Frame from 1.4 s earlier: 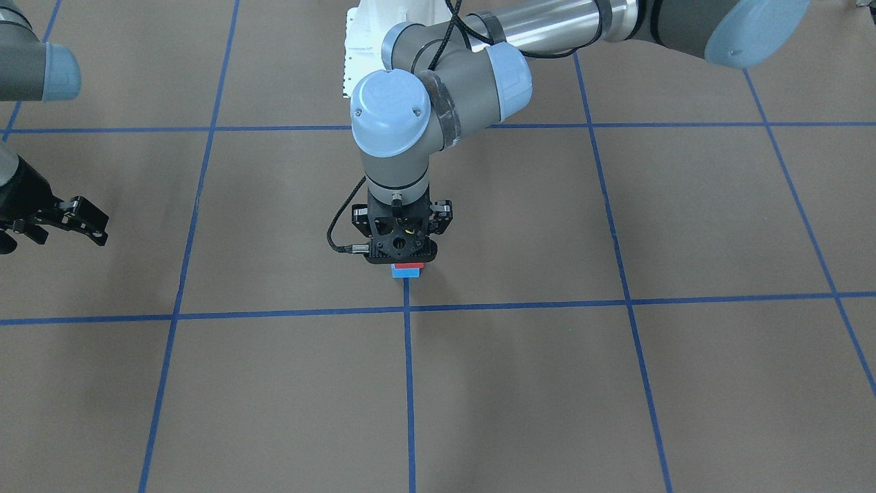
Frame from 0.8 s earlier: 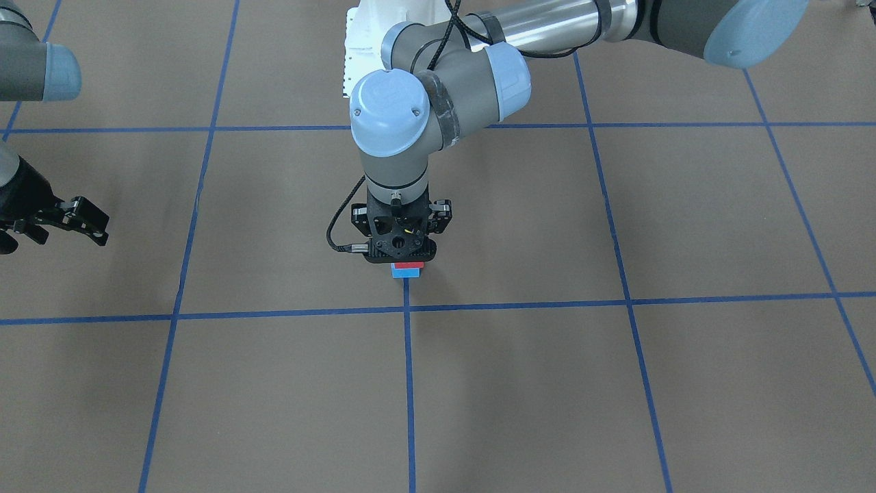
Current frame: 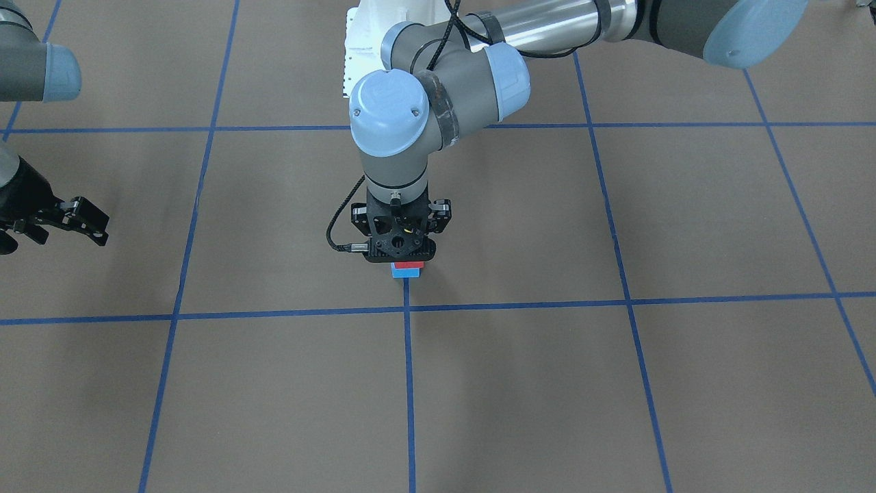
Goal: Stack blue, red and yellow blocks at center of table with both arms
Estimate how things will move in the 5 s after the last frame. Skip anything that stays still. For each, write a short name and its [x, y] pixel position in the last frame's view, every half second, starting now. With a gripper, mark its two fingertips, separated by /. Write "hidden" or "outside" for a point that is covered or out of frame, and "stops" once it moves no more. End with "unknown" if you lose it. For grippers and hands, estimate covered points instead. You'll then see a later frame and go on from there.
robot's left gripper: [420, 240]/[389, 241] [420, 240]/[390, 241] [420, 240]/[389, 241] [432, 237]/[379, 239] [445, 223]/[387, 224] [603, 205]/[545, 197] [812, 223]/[753, 210] outside/[861, 215] outside/[872, 204] outside outside
robot's right gripper: [104, 242]/[48, 241] [103, 242]/[48, 241] [103, 242]/[48, 241] [103, 242]/[48, 241] [103, 242]/[48, 241] [83, 243]/[27, 241] outside outside outside outside outside

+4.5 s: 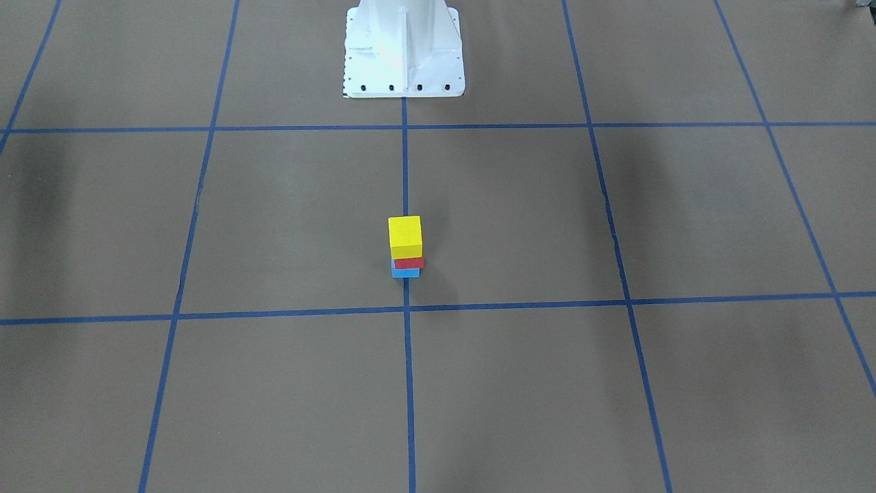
robot's left gripper: outside outside outside/[875, 177] outside/[874, 173] outside/[872, 166] stops

